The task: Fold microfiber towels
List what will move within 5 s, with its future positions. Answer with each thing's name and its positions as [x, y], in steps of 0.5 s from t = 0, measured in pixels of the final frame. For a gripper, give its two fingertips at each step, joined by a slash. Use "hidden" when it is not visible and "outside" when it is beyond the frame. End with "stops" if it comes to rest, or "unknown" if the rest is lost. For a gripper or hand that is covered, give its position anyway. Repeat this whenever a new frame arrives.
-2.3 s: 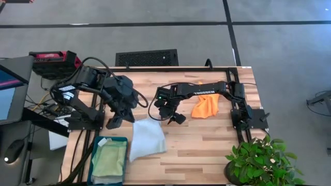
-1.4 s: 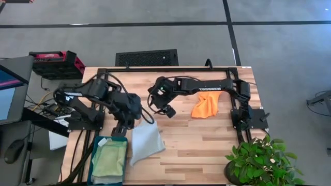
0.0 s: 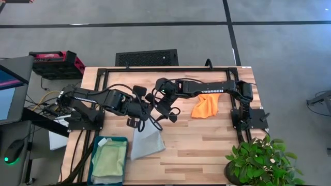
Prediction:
light gray microfiber towel: [146, 137] [148, 133] [149, 129] [151, 120] [150, 112] [151, 107] [152, 105] [152, 105] [159, 105] [158, 96] [157, 88]
robot's left gripper: [145, 106]/[145, 106] [145, 101]/[145, 101] [149, 96]/[149, 96] [146, 92]/[146, 92] [141, 87]/[141, 87] [139, 79]/[139, 79] [137, 74]/[137, 74] [137, 76]/[137, 76] [141, 89]/[141, 89] [129, 87]/[129, 87] [121, 60]/[121, 60]
robot's right gripper: [154, 123]/[147, 117] [156, 125]/[148, 119] [158, 126]/[150, 120] [163, 127]/[155, 121] [167, 127]/[159, 121] [168, 128]/[161, 123] [168, 128]/[161, 123] [166, 122]/[165, 122] [173, 109]/[172, 108] [177, 88]/[177, 87] [177, 60]/[177, 60]

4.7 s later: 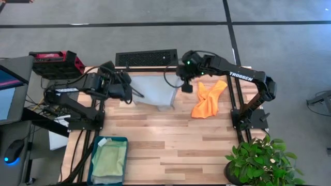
light gray microfiber towel: [156, 90] [158, 87] [160, 90] [164, 104] [167, 110] [167, 108] [167, 105] stops
robot's left gripper: [124, 76]/[124, 76] [126, 62]/[126, 62] [129, 93]/[129, 93] [134, 120]/[134, 120] [135, 124]/[135, 124] [138, 102]/[138, 102] [140, 95]/[140, 95] [141, 92]/[142, 93] [145, 99]/[147, 103] [144, 114]/[144, 119] [143, 111]/[143, 115]
robot's right gripper: [177, 79]/[177, 78] [178, 62]/[178, 61] [182, 93]/[182, 92] [180, 121]/[180, 120] [183, 128]/[183, 127] [184, 110]/[185, 109] [186, 101]/[186, 100] [185, 100]/[186, 98] [180, 104]/[182, 97] [178, 111]/[179, 103] [177, 116]/[177, 108]

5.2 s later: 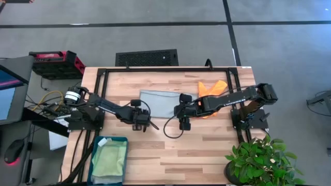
light gray microfiber towel: [167, 105] [161, 105] [170, 107] [173, 107] stops
robot's left gripper: [140, 112]/[140, 113] [129, 107]/[129, 107] [155, 106]/[155, 106] [170, 106]/[170, 106] [175, 107]/[175, 107] [176, 106]/[175, 110] [175, 107]/[174, 113] [170, 109]/[168, 114] [157, 102]/[156, 108] [148, 101]/[148, 108] [146, 100]/[147, 107]
robot's right gripper: [177, 117]/[177, 109] [178, 118]/[178, 110] [178, 118]/[179, 110] [182, 118]/[183, 110] [185, 118]/[187, 110] [185, 117]/[186, 109] [185, 117]/[187, 109] [185, 117]/[187, 109] [178, 115]/[179, 107] [165, 105]/[166, 98] [164, 105]/[165, 98]

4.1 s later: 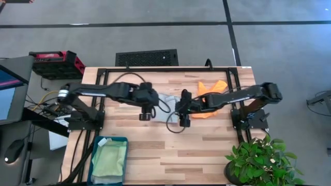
robot's left gripper: [154, 101]/[154, 107] [147, 101]/[148, 108] stops
robot's right gripper: [175, 114]/[176, 106] [164, 106]/[164, 99] [164, 105]/[165, 98] [167, 106]/[168, 100] [173, 105]/[174, 98] [170, 104]/[171, 97] [170, 102]/[171, 95] [172, 103]/[173, 96] [178, 104]/[179, 97] [180, 106]/[180, 98] [174, 114]/[174, 107]

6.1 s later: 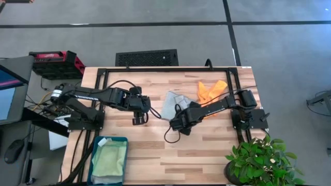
light gray microfiber towel: [177, 107] [177, 107] [177, 107] [177, 107] [177, 107] [176, 106] [171, 108] [155, 120] [138, 132] [122, 144] [117, 148]
robot's left gripper: [145, 104]/[145, 110] [151, 108]/[151, 114] [160, 112]/[160, 119] [163, 116]/[162, 122] [167, 114]/[166, 119] [163, 111]/[163, 112] [156, 115]/[156, 115] [142, 123]/[142, 123] [121, 137]/[121, 137] [107, 151]/[107, 151] [100, 165]/[100, 165]
robot's right gripper: [188, 120]/[190, 113] [192, 125]/[196, 119] [189, 120]/[194, 114] [189, 118]/[194, 112] [188, 118]/[193, 112] [188, 118]/[193, 112] [188, 118]/[192, 112] [187, 118]/[192, 112] [185, 119]/[189, 112] [180, 123]/[184, 116] [171, 133]/[173, 125]

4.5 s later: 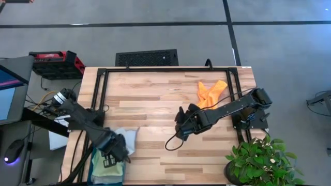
light gray microfiber towel: [122, 144] [117, 148] [112, 152] [111, 154] stops
orange microfiber towel: [208, 100] [208, 100] [208, 100] [208, 100] [208, 100] [208, 100] [208, 100] [208, 100] [209, 99] [204, 99] [183, 104]
robot's left gripper: [107, 151]/[107, 151] [100, 165]/[100, 165] [98, 171]/[98, 171] [98, 169]/[99, 171] [90, 171]/[91, 176] [123, 141]/[124, 146] [127, 135]/[128, 140] [127, 134]/[128, 139] [127, 134]/[128, 139] [128, 132]/[130, 137] [134, 123]/[136, 128]
robot's right gripper: [180, 123]/[184, 116] [171, 133]/[173, 125] [169, 141]/[169, 132] [168, 139]/[168, 131] [170, 137]/[170, 128] [190, 120]/[192, 112] [197, 120]/[198, 113] [195, 115]/[196, 108] [196, 111]/[197, 104] [188, 107]/[188, 106] [165, 107]/[165, 107]

